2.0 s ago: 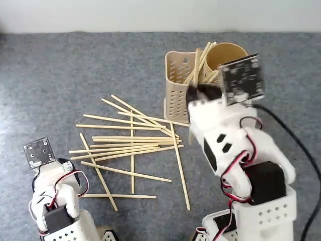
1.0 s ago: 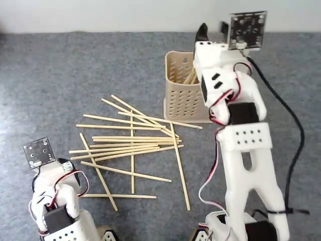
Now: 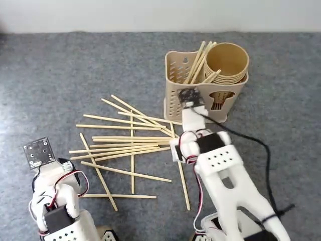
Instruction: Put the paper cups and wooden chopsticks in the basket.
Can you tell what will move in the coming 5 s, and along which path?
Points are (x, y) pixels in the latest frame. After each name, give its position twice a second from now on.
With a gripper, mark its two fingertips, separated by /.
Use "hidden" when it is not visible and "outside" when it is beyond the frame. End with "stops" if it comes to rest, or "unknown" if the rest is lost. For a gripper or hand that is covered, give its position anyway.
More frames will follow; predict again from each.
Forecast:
wooden chopstick: (180, 166) (180, 166) (182, 148) (183, 131) (185, 100) (186, 50) (187, 61) (187, 75) stops
right gripper: (176, 155)/(191, 151) (175, 160)/(185, 158) (176, 143)/(186, 140) (178, 125)/(187, 123) (180, 92)/(188, 91) (183, 35)/(191, 35) (185, 38)/(203, 36) (171, 97)/(190, 90) (151, 139)/(164, 127) (134, 151)/(144, 136) (122, 158)/(130, 139)

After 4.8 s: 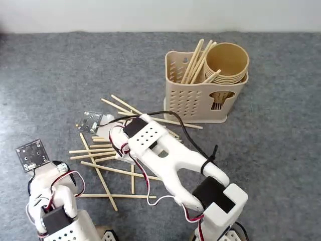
wooden chopstick: (135, 138) (135, 138) (135, 138) (135, 142) (133, 150) (133, 149) (144, 134) (151, 124) (147, 124) (141, 124) (137, 126)
wooden chopstick: (137, 141) (137, 141) (137, 141) (136, 143) (134, 151) (133, 149) (143, 121) (152, 98) (158, 99) (151, 117) (124, 122)
wooden chopstick: (134, 145) (134, 145) (134, 144) (133, 145) (133, 152) (131, 151) (139, 117) (147, 90) (151, 91) (143, 128) (105, 151)
wooden chopstick: (114, 149) (114, 149) (113, 147) (114, 147) (117, 145) (120, 144) (129, 112) (137, 82) (140, 58) (150, 44) (172, 25)
wooden chopstick: (115, 153) (115, 152) (115, 150) (115, 150) (116, 147) (116, 145) (126, 113) (134, 82) (137, 59) (149, 45) (171, 26)
wooden chopstick: (139, 153) (139, 153) (139, 166) (139, 169) stops
right gripper: (123, 158)/(131, 141) (119, 158)/(127, 138) (115, 156)/(124, 137) (115, 154)/(121, 140) (116, 152)/(120, 143) (118, 150)/(122, 142) (130, 119)/(135, 113) (139, 90)/(144, 85) (137, 62)/(143, 58) (139, 31)/(146, 29) (162, 6)/(169, 4)

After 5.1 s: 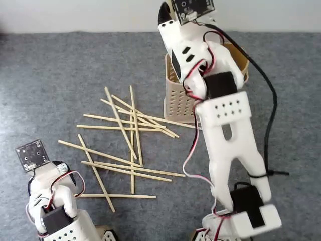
beige perforated basket: (204, 86) (204, 86) (204, 86) (192, 131) (193, 120) (202, 106) (219, 92) (225, 100) (225, 97) (227, 94) (229, 90)
stack of brown paper cups: (225, 73) (225, 73) (225, 73) (195, 151) (205, 136) (221, 121) (232, 109) hidden (237, 95) (240, 93) (244, 91)
wooden chopstick: hidden hidden (189, 77) hidden hidden hidden hidden hidden (208, 86) (209, 86) (212, 85)
wooden chopstick: hidden hidden (187, 75) hidden hidden hidden hidden hidden (203, 86) (204, 86) (205, 86)
wooden chopstick: (121, 123) (114, 127) stops
wooden chopstick: (175, 23) (171, 43) (188, 75) hidden hidden hidden hidden hidden (201, 85) stops
wooden chopstick: (174, 24) (170, 44) (189, 79) hidden hidden hidden hidden hidden (207, 89) (208, 89) (211, 88)
right gripper: (165, 3)/(173, 1) (168, 32)/(175, 31) (160, 83)/(178, 76) (141, 139)/(160, 128) (154, 128)/(168, 118) (172, 111)/(181, 104) (185, 79)/(192, 74) (186, 62)/(194, 57) (219, 84)/(227, 81) (228, 101)/(236, 100) (222, 116)/(229, 114)

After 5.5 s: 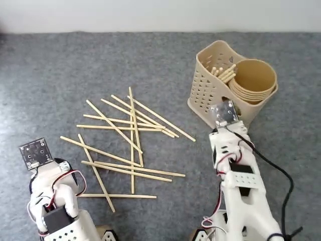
beige perforated basket: (231, 87) (235, 88) (239, 89) stops
stack of brown paper cups: (248, 88) (255, 86) (261, 83) (263, 82) stops
wooden chopstick: (214, 84) (219, 85) (225, 86) stops
wooden chopstick: (207, 86) (212, 88) (218, 90) stops
wooden chopstick: (136, 127) (136, 127) (136, 127) (136, 127) (136, 127) (136, 127) (136, 127) (136, 127) (135, 128) (135, 128) (129, 133)
wooden chopstick: (204, 85) (209, 87) (215, 90) stops
wooden chopstick: (213, 87) (218, 89) (224, 90) stops
right gripper: (216, 130)/(222, 129) (223, 128)/(229, 127) (229, 125)/(236, 125) (224, 139)/(231, 139) (197, 160)/(204, 158) (176, 138)/(183, 134) (154, 130)/(166, 122) (143, 133)/(155, 122) (140, 131)/(152, 119) (137, 128)/(148, 116) (135, 126)/(144, 117)

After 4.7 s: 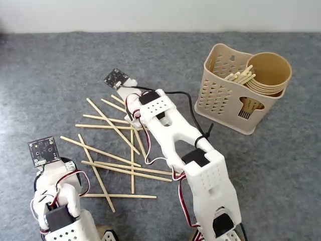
wooden chopstick: (145, 116) (143, 119) (141, 121) (148, 82) (191, 45) (227, 25) (232, 18) (234, 20) (238, 24) (244, 28) (237, 31)
wooden chopstick: (138, 118) (138, 121) (140, 123) (147, 84) (190, 46) (226, 26) (231, 19) (234, 21) (238, 25) (243, 29) (236, 32)
wooden chopstick: (124, 122) (123, 126) stops
wooden chopstick: (135, 128) (127, 135) (121, 141) (117, 148) stops
wooden chopstick: (113, 127) (111, 131) (110, 133) (102, 142) stops
right gripper: (135, 127)/(147, 115) (135, 125)/(143, 117) (135, 123)/(140, 117) (146, 86)/(151, 82) (182, 28)/(190, 24) (225, 3)/(233, 3) (233, 1)/(240, 1) (235, 4)/(243, 5) (238, 8)/(246, 9) (248, 3)/(256, 5) (237, 10)/(246, 11)

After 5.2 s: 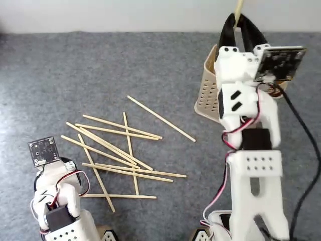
wooden chopstick: (234, 33) (226, 33) hidden (235, 73) stops
wooden chopstick: (233, 34) (225, 34) hidden hidden (208, 86) stops
left gripper: (64, 160)/(60, 161) (64, 160)/(60, 161) (64, 160)/(60, 161) (64, 160)/(60, 161) (63, 158)/(59, 159) (63, 158)/(59, 159) (72, 164)/(67, 164) (75, 155)/(67, 156) (78, 146)/(66, 147) (85, 136)/(70, 140) (90, 135)/(77, 141)
right gripper: (233, 14)/(241, 14) (226, 15)/(238, 15) (228, 25)/(251, 24) (213, 58)/(231, 57) (204, 134)/(211, 135) (210, 153)/(216, 154) (210, 155)/(216, 156) stops

